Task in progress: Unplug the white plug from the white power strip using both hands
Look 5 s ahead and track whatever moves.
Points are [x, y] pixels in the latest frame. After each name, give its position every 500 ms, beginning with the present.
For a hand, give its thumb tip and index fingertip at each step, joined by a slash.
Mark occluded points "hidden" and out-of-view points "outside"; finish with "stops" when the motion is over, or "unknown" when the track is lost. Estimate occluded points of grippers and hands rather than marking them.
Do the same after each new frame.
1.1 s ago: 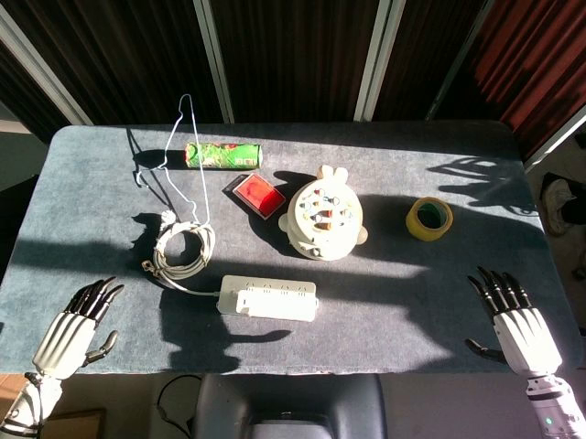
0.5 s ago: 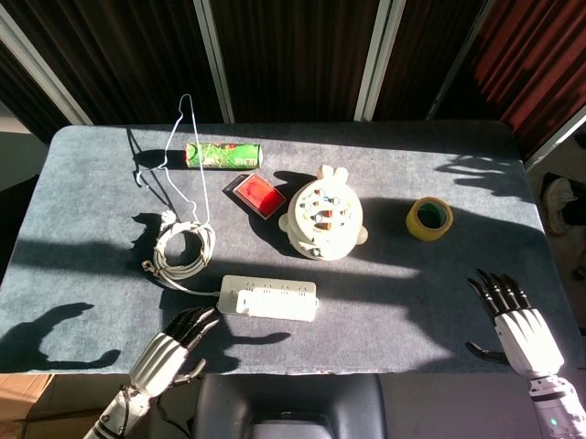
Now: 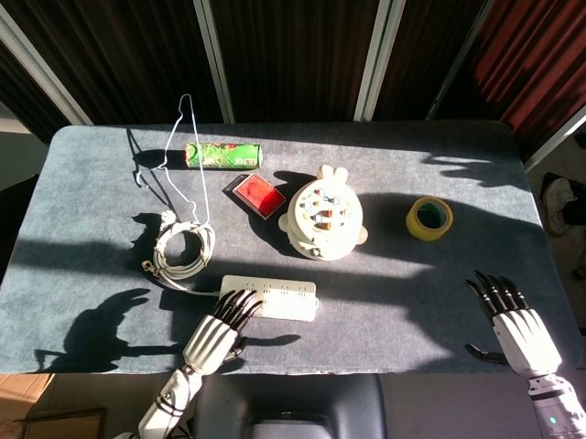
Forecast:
white plug: [249, 302] [249, 302] [249, 301] [248, 299] [247, 299] [250, 300] [247, 299] [242, 297] [217, 291] [156, 293] [137, 292]
left robot hand: [246, 338]/[264, 302] [259, 325]/[277, 291] [256, 317]/[273, 284] [252, 314]/[266, 286] [251, 311]/[262, 291] [253, 314]/[265, 294] [252, 314]/[263, 293] [248, 310]/[259, 290] [226, 299]/[236, 279] [168, 302]/[170, 276] [143, 305]/[143, 264]
right robot hand: [465, 345]/[465, 281] [465, 349]/[464, 284] [465, 350]/[464, 285] [458, 351]/[455, 287] [430, 354]/[421, 293] [347, 355]/[320, 312] [307, 345]/[280, 311] [304, 336]/[275, 308] [314, 329]/[288, 301] [360, 322]/[337, 282] [419, 338]/[403, 281]

